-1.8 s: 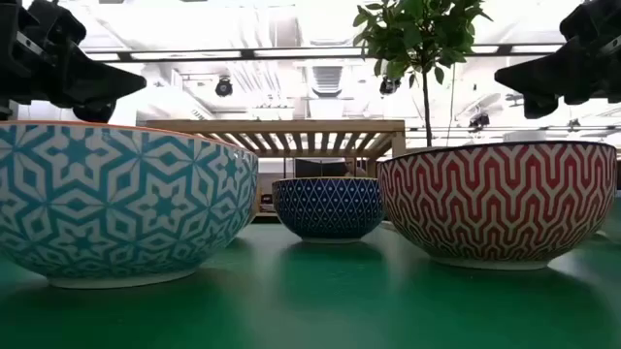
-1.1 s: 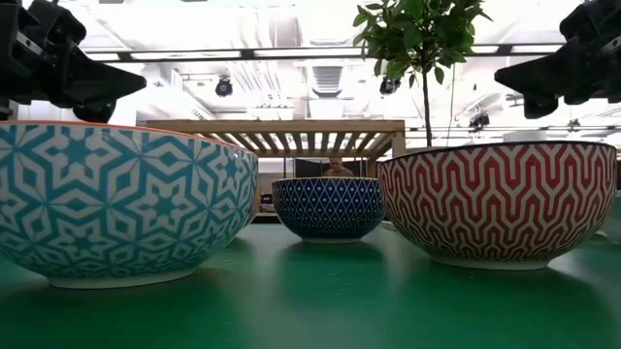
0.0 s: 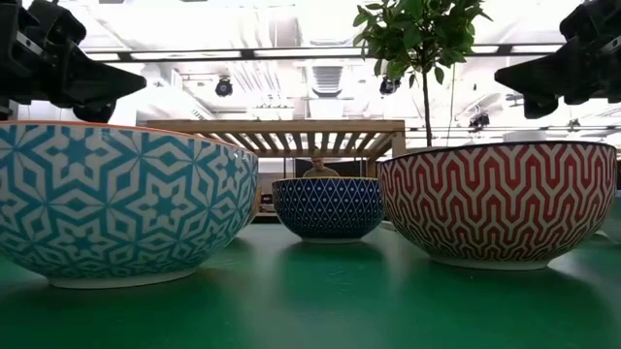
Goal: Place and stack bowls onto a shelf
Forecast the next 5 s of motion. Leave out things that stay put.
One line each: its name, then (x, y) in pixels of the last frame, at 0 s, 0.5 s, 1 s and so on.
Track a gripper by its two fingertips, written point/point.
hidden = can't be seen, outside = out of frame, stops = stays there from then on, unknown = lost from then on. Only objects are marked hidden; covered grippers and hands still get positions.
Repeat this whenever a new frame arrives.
robot's left gripper: (142, 83)/(142, 83) (142, 83)/(142, 83) (144, 75)/(144, 75) (132, 6)/(132, 6) outside outside outside outside outside outside outside
robot's right gripper: (494, 93)/(494, 93) (494, 93)/(494, 93) (494, 93)/(494, 93) (499, 19)/(499, 19) outside (396, 76)/(396, 76) (326, 75)/(326, 75) (293, 93)/(293, 93) (270, 73)/(270, 73) (231, 37)/(233, 39) (289, 98)/(294, 105)

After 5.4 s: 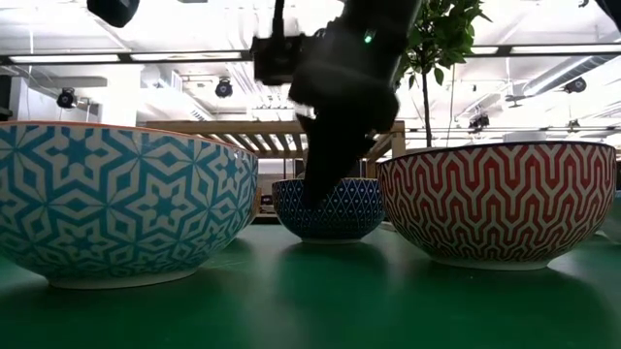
navy patterned bowl: (328, 209) (317, 178) (284, 78) (293, 58) (325, 98) (336, 110) (337, 113) stops
robot's right gripper: (308, 204)/(312, 196) (307, 185)/(307, 185) (266, 24)/(266, 25) (277, 40)/(277, 40) (309, 89)/(309, 89) (318, 100)/(319, 100) (321, 106)/(321, 106) (315, 105)/(318, 105) (295, 76)/(299, 77) (269, 27)/(269, 31) (320, 47)/(319, 51)

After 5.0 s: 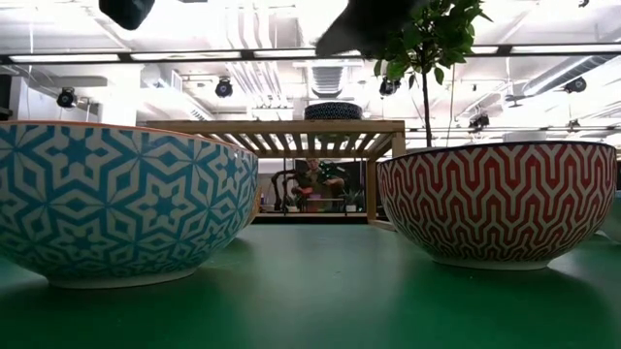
white scalloped bowl: hidden hidden hidden hidden hidden hidden hidden (82, 105) (157, 60) (236, 51) (233, 100)
robot's left gripper: outside outside (81, 108)/(81, 108) (51, 158)/(51, 158) (74, 185)/(74, 190) (77, 215)/(78, 221) (78, 217)/(78, 218) (66, 149)/(66, 149) (137, 4)/(137, 4) (224, 34)/(224, 34) (229, 95)/(229, 95)
robot's right gripper: (315, 46)/(314, 49) (369, 54)/(366, 59) (387, 43)/(383, 48) (390, 37)/(386, 42) (391, 38)/(386, 44) stops

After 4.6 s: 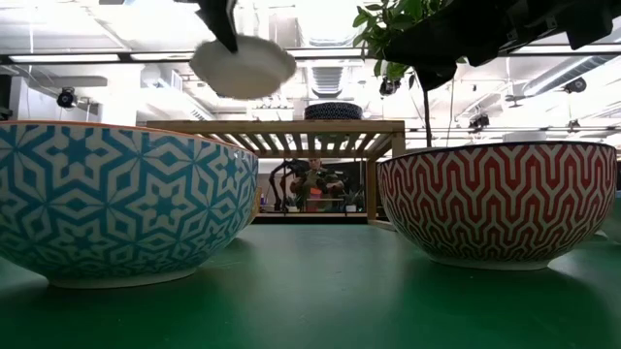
white scalloped bowl: (243, 67) (230, 111) (232, 116) (229, 116) (211, 102) (211, 102) (232, 111) (240, 114) stops
robot's left gripper: (235, 50)/(235, 50) (228, 101)/(228, 101) (235, 104)/(234, 105) (214, 106)/(212, 106) (212, 51)/(207, 47) (157, 90)/(151, 89) (196, 98)/(196, 98) (194, 102)/(194, 102) (174, 36)/(174, 36) outside outside
robot's right gripper: (388, 42)/(384, 47) (389, 43)/(385, 48) (389, 43)/(385, 48) (389, 43)/(385, 49) (384, 74)/(381, 82) (358, 59)/(355, 67) (355, 61)/(353, 68) (357, 58)/(355, 66) (345, 48)/(345, 56) (304, 36)/(306, 42) (225, 67)/(228, 71)

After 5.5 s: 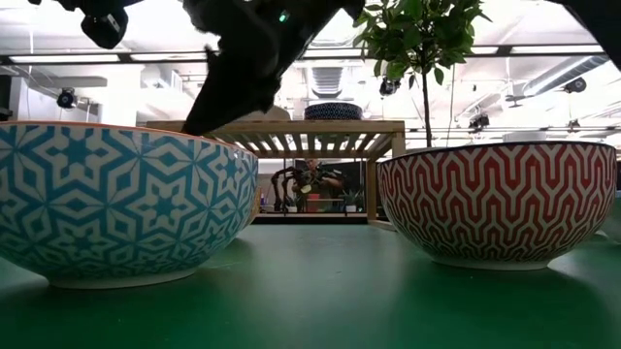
orange patterned bowl: (211, 208) (214, 208) (218, 208) (217, 168) (235, 76) (287, 52) (324, 86) (331, 94) (331, 98) (330, 101) (325, 100)
robot's right gripper: (190, 126)/(192, 128) (180, 164)/(189, 164) (200, 207)/(205, 205) (204, 190)/(205, 190) (209, 14)/(210, 15) (270, 39)/(270, 39) (306, 78)/(306, 78) (314, 88)/(314, 88) (312, 95)/(313, 95) (307, 86)/(310, 87) (305, 83)/(305, 83)

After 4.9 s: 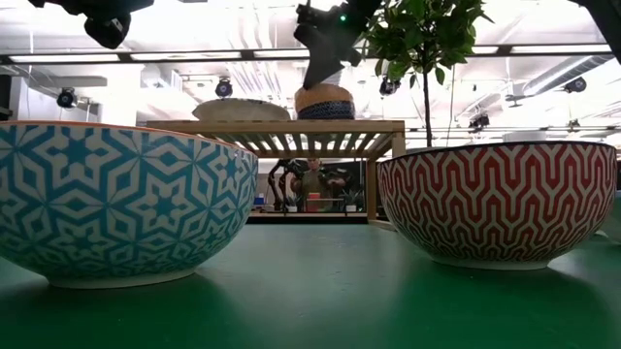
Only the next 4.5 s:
robot's left gripper: outside outside outside (156, 3)/(156, 3) (136, 26)/(136, 26) outside outside outside outside outside
robot's right gripper: (304, 82)/(305, 82) (310, 89)/(310, 89) (306, 82)/(312, 83) (290, 15)/(295, 20) outside outside outside outside stops

